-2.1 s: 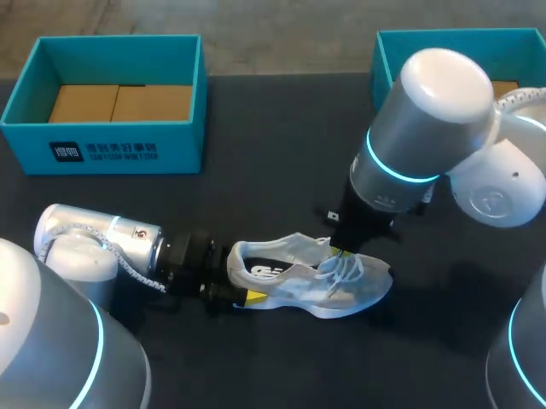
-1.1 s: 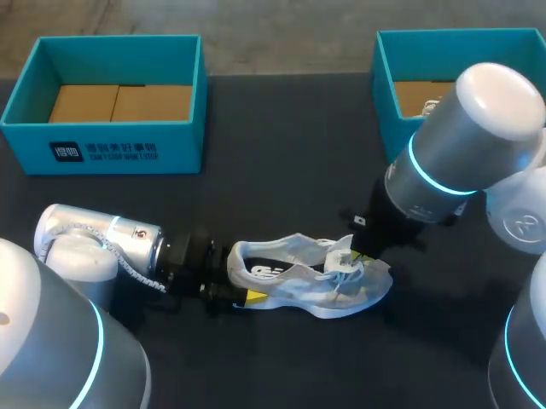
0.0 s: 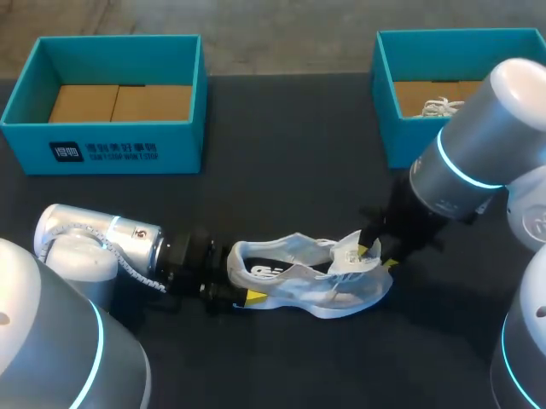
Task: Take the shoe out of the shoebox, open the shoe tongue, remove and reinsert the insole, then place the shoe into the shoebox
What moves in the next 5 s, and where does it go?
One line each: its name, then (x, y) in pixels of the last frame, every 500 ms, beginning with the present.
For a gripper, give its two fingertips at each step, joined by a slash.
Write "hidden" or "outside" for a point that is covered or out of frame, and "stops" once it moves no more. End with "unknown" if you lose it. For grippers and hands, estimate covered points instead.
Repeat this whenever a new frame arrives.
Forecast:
robot's right gripper: (362, 253)/(380, 262) (353, 244)/(377, 253) (334, 230)/(361, 236) (317, 216)/(344, 217) (292, 216)/(297, 215) (276, 219)/(276, 219) (287, 226)/(287, 226) (279, 236)/(279, 236) (280, 241)/(280, 241) (287, 251)/(287, 251) (287, 259)/(287, 259)

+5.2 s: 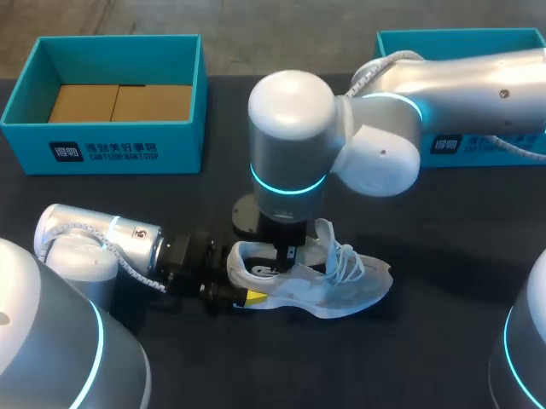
black insole with white logo: (311, 279) (311, 279) (311, 279) (311, 279) (311, 280) (311, 280) (309, 280) (310, 279) (311, 275) (311, 268) (308, 268)
robot's right gripper: (286, 263)/(286, 263) (297, 267)/(297, 267) (307, 269)/(308, 264) (307, 275)/(309, 265) (307, 280)/(309, 268) (306, 287)/(307, 280) (302, 287)/(302, 286) (300, 280)/(300, 279) (311, 272)/(312, 270) (314, 263)/(314, 261) (305, 266)/(306, 250)

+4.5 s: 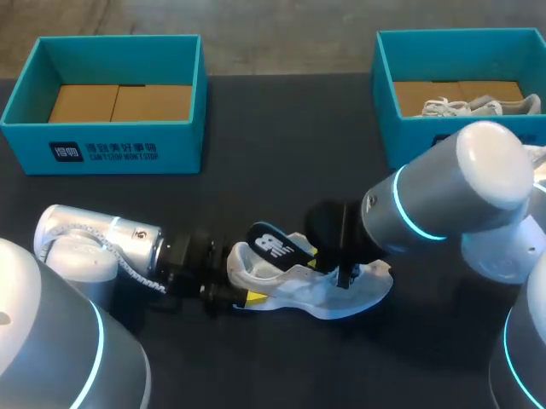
robot's right gripper: (314, 263)/(314, 261) (305, 266)/(306, 250) (298, 255)/(298, 241) (295, 245)/(293, 232) (282, 239)/(278, 227) (280, 241)/(275, 232) (280, 243)/(273, 235) (278, 247)/(272, 239) (270, 246)/(266, 242) (271, 251)/(269, 248) (269, 247)/(269, 247)

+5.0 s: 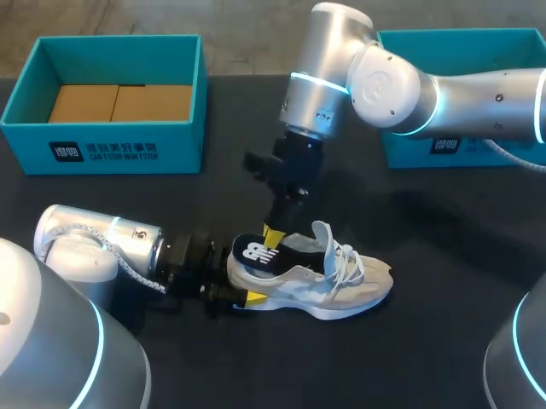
black insole with white logo: (305, 268) (303, 262) (300, 262) (300, 262) (300, 261) (299, 259) (298, 255) (296, 244) (294, 233) (293, 225) (291, 209)
robot's right gripper: (269, 247)/(269, 247) (270, 234)/(270, 234) (269, 239)/(264, 234) (271, 250)/(267, 246) (269, 256)/(266, 252) (268, 256)/(268, 255) (268, 243)/(267, 242) (259, 212)/(259, 211) (265, 195)/(265, 194) (269, 189)/(269, 188) (271, 173)/(271, 172)

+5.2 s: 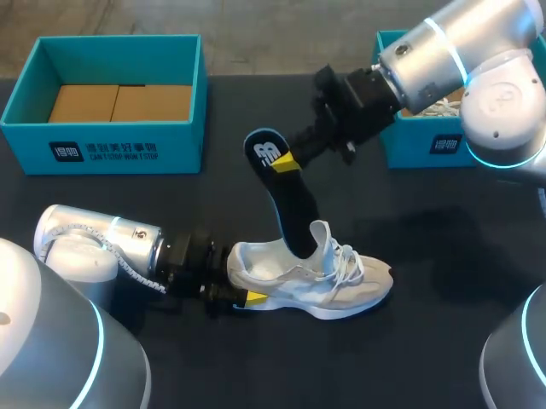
black insole with white logo: (290, 199) (290, 171) (303, 166) (316, 161) (322, 162) (338, 171) (360, 171) (384, 169) (401, 163) (418, 161) (434, 166)
robot's right gripper: (274, 168)/(273, 167) (276, 150)/(276, 149) (294, 146)/(293, 145) (311, 146)/(310, 145) (311, 144)/(311, 143) (328, 143)/(328, 142) (362, 133)/(361, 133) (387, 127)/(386, 126) (402, 114)/(401, 113) (426, 113)/(426, 113) (441, 112)/(440, 112)

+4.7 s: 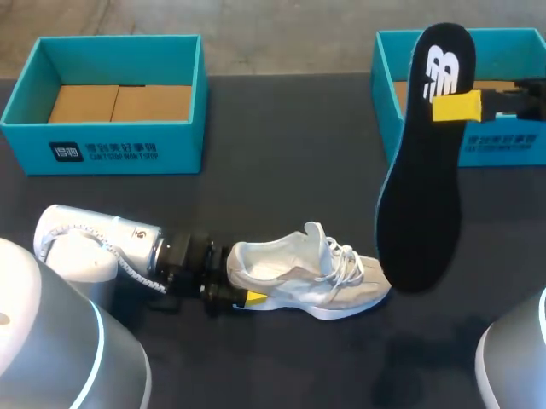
black insole with white logo: (426, 162) (439, 169) (447, 172) (432, 160) (416, 148) (411, 147) stops
robot's left gripper: (270, 264)/(266, 296) (270, 264)/(266, 296) (270, 264)/(266, 296) (270, 264)/(266, 296) (270, 264)/(266, 296) (270, 264)/(266, 296) (270, 261)/(265, 297) (260, 257)/(255, 294) (254, 257)/(247, 295) (244, 251)/(238, 289) (237, 249)/(228, 286)
robot's right gripper: (433, 112)/(432, 112) (450, 114)/(450, 114) (455, 119)/(454, 119) (440, 107)/(439, 107) (429, 97)/(429, 97) (424, 96)/(424, 96) stops

